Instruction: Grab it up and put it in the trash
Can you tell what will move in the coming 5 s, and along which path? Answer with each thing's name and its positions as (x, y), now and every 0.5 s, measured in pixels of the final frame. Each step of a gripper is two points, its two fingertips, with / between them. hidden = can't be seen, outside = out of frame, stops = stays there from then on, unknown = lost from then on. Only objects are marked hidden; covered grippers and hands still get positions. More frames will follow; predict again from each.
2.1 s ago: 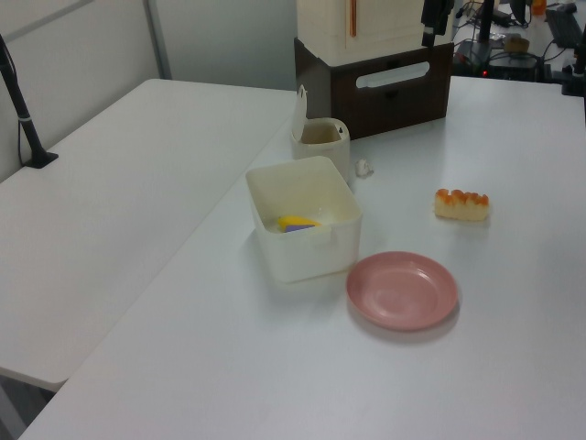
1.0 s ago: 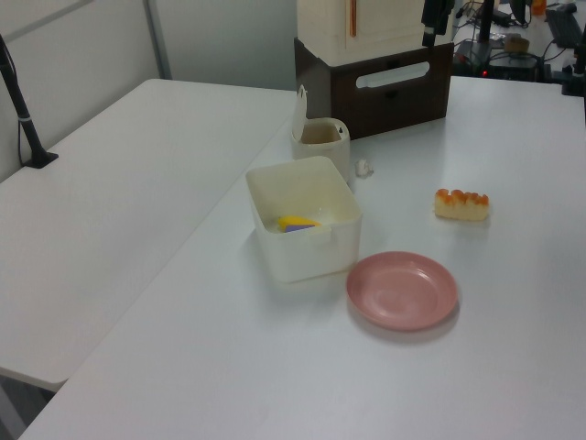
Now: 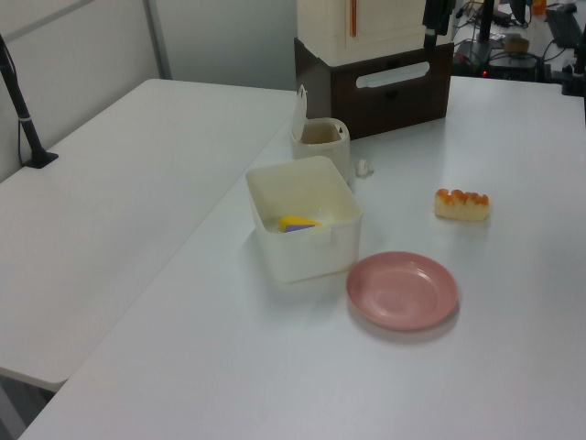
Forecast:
gripper: (441, 36)/(429, 48) (440, 39)/(428, 51) (438, 41)/(426, 54) (438, 41)/(427, 55) (419, 60)/(408, 81) (396, 87)/(384, 114) (384, 102)/(373, 131) (379, 132)/(372, 162) (376, 135)/(373, 163) (367, 134)/(366, 163) (374, 144)/(375, 173)

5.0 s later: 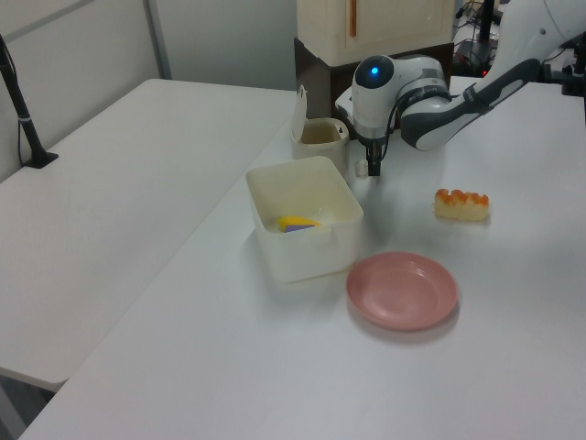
crumpled white paper ball: (364, 168) (364, 168) (363, 168) (363, 168) (362, 167) (361, 165) (370, 148) (391, 117) (390, 92) (373, 95) (348, 109)
gripper: (374, 143)/(375, 172) (375, 144)/(376, 172) (371, 148)/(373, 176) (370, 150)/(371, 176) (367, 162)/(367, 171) (367, 166)/(367, 168) (373, 149)/(373, 151) (400, 116)/(401, 118) (401, 90)/(402, 91) (383, 100)/(383, 102) (354, 116)/(353, 118)

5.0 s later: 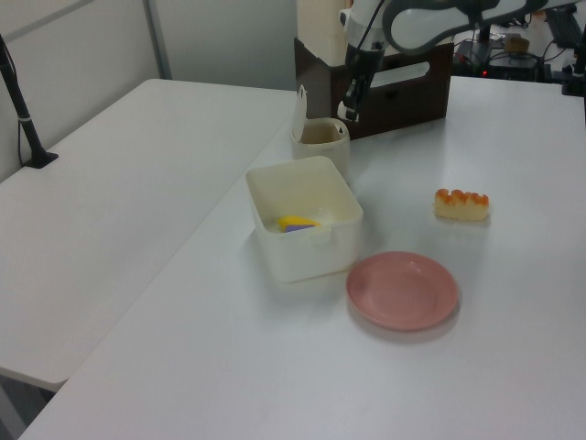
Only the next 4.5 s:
crumpled white paper ball: (345, 110) (336, 108) (332, 111) hidden hidden hidden hidden hidden hidden hidden
gripper: (352, 117)/(351, 118) (344, 115)/(342, 117) (341, 117)/(338, 120) (348, 109)/(332, 122) (355, 106)/(344, 124) (379, 80)/(372, 101) (411, 70)/(402, 85) (417, 49)/(406, 62) (434, 30)/(421, 41) (438, 41)/(426, 54)

